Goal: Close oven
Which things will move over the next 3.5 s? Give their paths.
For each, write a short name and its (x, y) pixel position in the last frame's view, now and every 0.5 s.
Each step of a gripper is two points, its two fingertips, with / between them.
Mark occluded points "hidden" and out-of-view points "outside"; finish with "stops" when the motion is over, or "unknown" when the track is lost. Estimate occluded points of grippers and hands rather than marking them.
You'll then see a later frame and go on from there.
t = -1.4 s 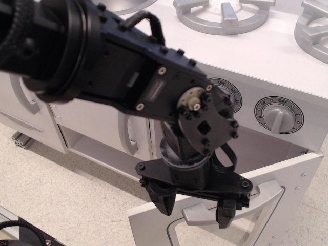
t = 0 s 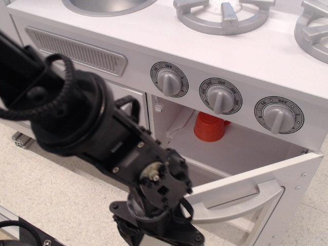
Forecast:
white oven door with window: (228, 228) (220, 213) (217, 201) (216, 195) (216, 194) (216, 194) (220, 184) (224, 174)
black robot gripper: (135, 245)/(176, 245) (142, 218)/(184, 231) (156, 191)/(197, 204) (159, 177)/(202, 187) (163, 184)/(205, 194) (166, 196)/(207, 207) (168, 184)/(208, 190) (171, 169)/(210, 171)

